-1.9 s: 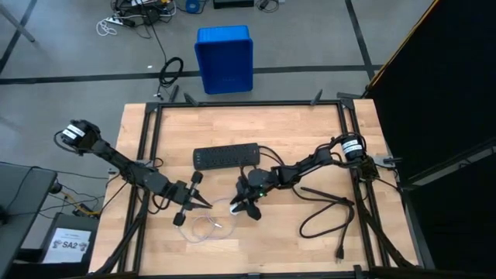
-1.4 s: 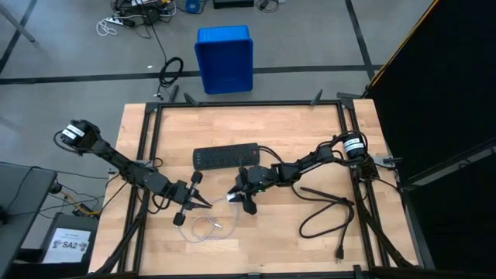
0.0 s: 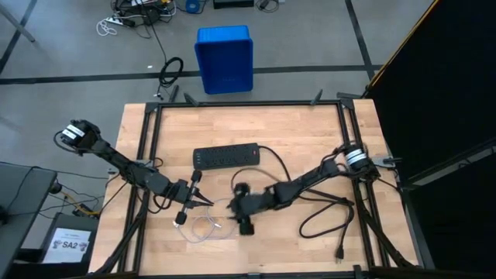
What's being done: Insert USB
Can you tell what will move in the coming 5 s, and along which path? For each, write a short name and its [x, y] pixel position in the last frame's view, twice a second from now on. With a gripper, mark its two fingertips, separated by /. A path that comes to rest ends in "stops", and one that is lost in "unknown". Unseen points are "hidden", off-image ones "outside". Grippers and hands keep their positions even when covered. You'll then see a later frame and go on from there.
pale pink USB cable: [208, 222] [208, 222] [208, 224] [205, 226] [204, 221] [206, 210] [208, 198] stops
robot's left gripper: [213, 204]/[213, 204] [213, 205]/[213, 205] [214, 204]/[214, 204] [209, 205]/[209, 205] [193, 210]/[193, 210] [199, 197]/[199, 197] [214, 183]/[214, 189] [220, 185]/[220, 193] [222, 183]/[222, 191] [222, 183]/[222, 189] [222, 184]/[222, 186]
robot's right gripper: [227, 218]/[227, 210] [220, 233]/[219, 224] [220, 226]/[220, 224] [214, 219]/[214, 219] [202, 218]/[202, 218] [228, 186]/[228, 186] [224, 190]/[224, 190] stops

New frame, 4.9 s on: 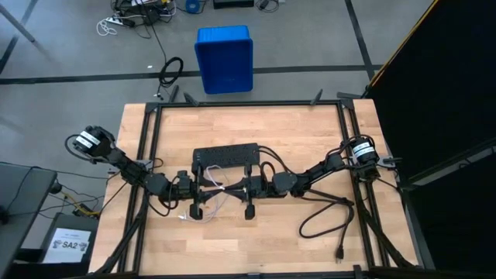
robot's left gripper: [222, 184]/[222, 188] [225, 188]/[225, 189] [227, 190]/[227, 190] [228, 190]/[228, 191] [227, 187]/[227, 193] [231, 188]/[231, 194] [226, 189]/[226, 195] [226, 189]/[226, 193] [225, 191]/[225, 191] [224, 190]/[224, 190] [218, 188]/[218, 188]
robot's right gripper: [223, 191]/[223, 191] [223, 191]/[223, 191] [223, 192]/[223, 191] [223, 192]/[223, 192] [220, 194]/[220, 194] [220, 196]/[220, 196] [220, 196]/[220, 196] [220, 196]/[220, 196] [220, 196]/[220, 196] [229, 202]/[229, 191] [244, 203]/[245, 192]

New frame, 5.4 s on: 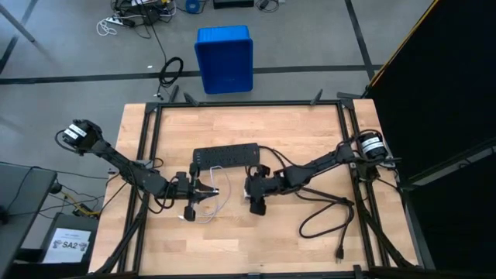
white USB charger block: [248, 194] hidden hidden [235, 216] [237, 219] [241, 221] [243, 223] [244, 225] [244, 224] [246, 207] [248, 201]
pale pink USB cable: [210, 199] [210, 199] [210, 199] [210, 205] [211, 210] [215, 215] [217, 215] [217, 216] [217, 215] [215, 213] [214, 212]
robot's left gripper: [218, 191]/[218, 192] [218, 192]/[218, 193] [218, 193]/[218, 193] [212, 206]/[212, 207] [215, 220]/[215, 220] [236, 227]/[236, 228] [239, 231]/[239, 231] [239, 231]/[239, 231] [240, 228]/[240, 228] [227, 208]/[227, 209] [226, 208]/[226, 208]
robot's right gripper: [246, 198]/[248, 186] [245, 201]/[247, 188] [243, 201]/[243, 196] [231, 222]/[228, 217] [236, 225]/[231, 220] [240, 228]/[235, 223] [242, 230]/[237, 225] [244, 231]/[238, 227] [245, 232]/[239, 228] [243, 212]/[242, 207] [245, 207]/[244, 197]

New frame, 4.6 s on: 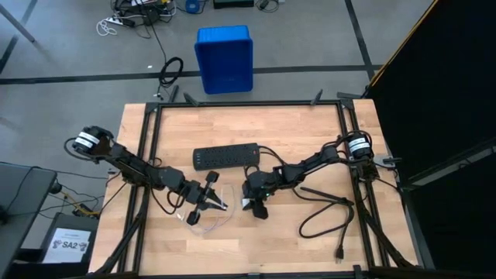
white USB charger block: [246, 203] [248, 201] hidden hidden [250, 191] [253, 184] hidden hidden hidden [242, 206] [246, 203]
robot's right gripper: [244, 208]/[243, 203] [245, 206]/[245, 195] [247, 210]/[246, 200] [248, 210]/[248, 200] [248, 205]/[248, 194] [249, 197]/[250, 187] [251, 189]/[255, 180] [254, 186]/[258, 179] [249, 200]/[251, 195] [244, 204]/[244, 204] [247, 200]/[248, 196]

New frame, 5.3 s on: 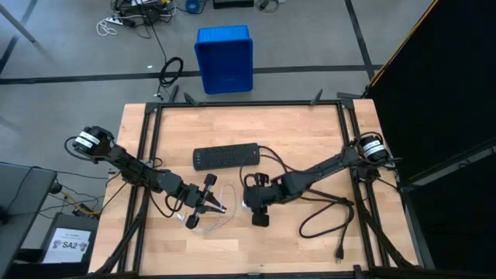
robot's left gripper: [225, 210]/[225, 211] [226, 210]/[226, 210] [226, 210]/[226, 210] [226, 210]/[226, 210] [226, 210]/[226, 210] [226, 210]/[226, 210] [225, 209]/[225, 209] [225, 195]/[225, 196] [238, 198]/[238, 198] stops
robot's right gripper: [249, 205]/[249, 199] [250, 208]/[251, 199] [248, 210]/[249, 199] [248, 210]/[248, 201] [248, 211]/[248, 205] [248, 212]/[248, 204] [235, 212]/[235, 206] [234, 208]/[235, 202] stops

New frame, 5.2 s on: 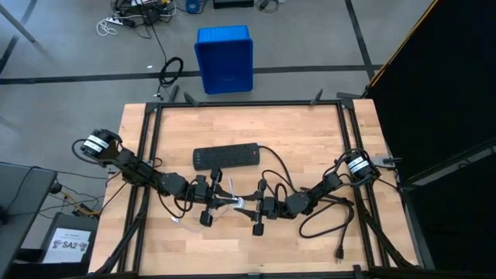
robot's left gripper: [237, 199]/[237, 199] [238, 199]/[237, 199] [238, 198]/[238, 199] [238, 199]/[238, 199] [238, 199]/[238, 199] [238, 198]/[238, 199] [238, 197]/[237, 201] [238, 195]/[237, 203] [237, 194]/[236, 201] [236, 192]/[234, 201] [236, 186]/[235, 199]

